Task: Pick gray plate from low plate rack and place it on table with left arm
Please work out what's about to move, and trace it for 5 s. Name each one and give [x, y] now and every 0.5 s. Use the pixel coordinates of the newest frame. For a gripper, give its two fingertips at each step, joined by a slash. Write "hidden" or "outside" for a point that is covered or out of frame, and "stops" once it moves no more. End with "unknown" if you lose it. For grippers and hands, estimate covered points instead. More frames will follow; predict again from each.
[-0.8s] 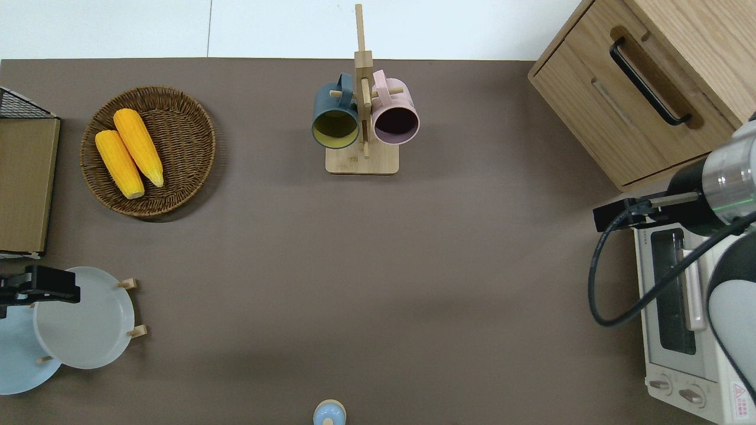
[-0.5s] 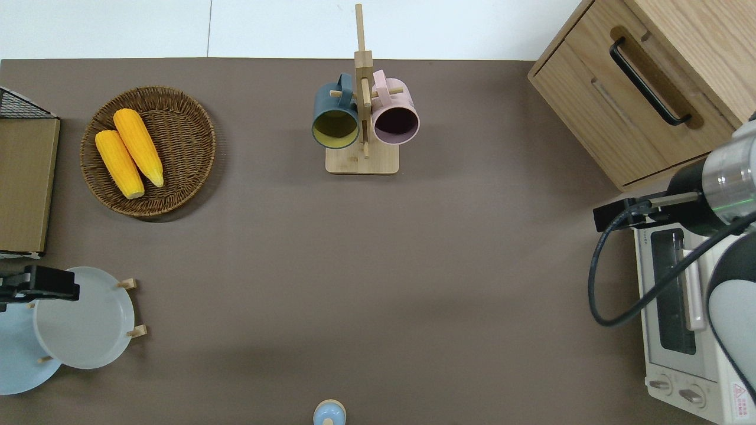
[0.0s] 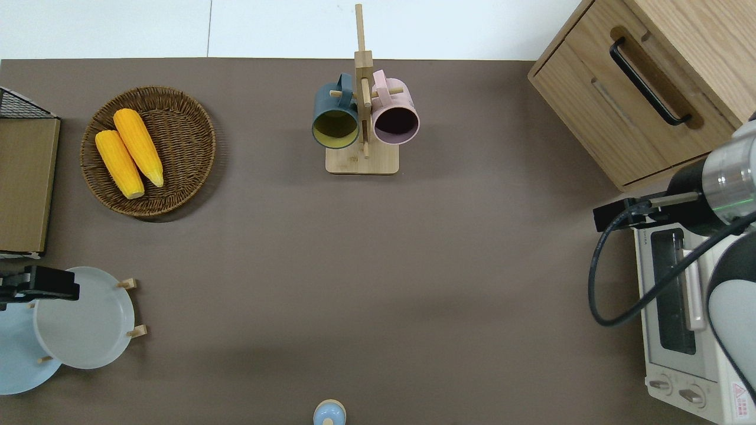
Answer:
gray plate: [84, 318] [84, 318] [84, 318] [84, 318] [84, 318] [84, 318] [85, 318] [85, 320] [87, 323] [114, 325] [165, 324]
left gripper: [79, 293]/[73, 281] [75, 292]/[69, 280] [72, 290]/[66, 278] [71, 289]/[70, 282] [81, 313]/[78, 311] [78, 328]/[74, 327] [66, 329]/[63, 327] [49, 331]/[47, 330] [39, 334]/[38, 333] [63, 332]/[61, 333] [117, 326]/[115, 330]

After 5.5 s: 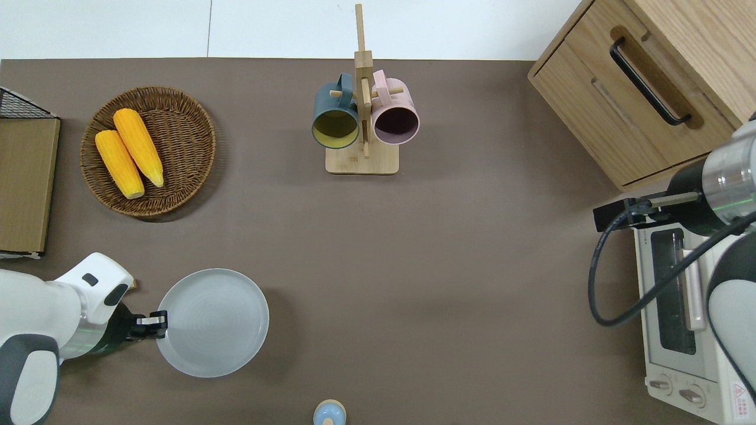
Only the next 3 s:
gray plate: [213, 322] [228, 313] [238, 305] stops
left gripper: [168, 320]/[164, 327] [191, 305]/[186, 317] [205, 297]/[199, 308] [211, 291]/[205, 299] [190, 275]/[185, 279] [143, 265]/[141, 269] [118, 262]/[118, 267]

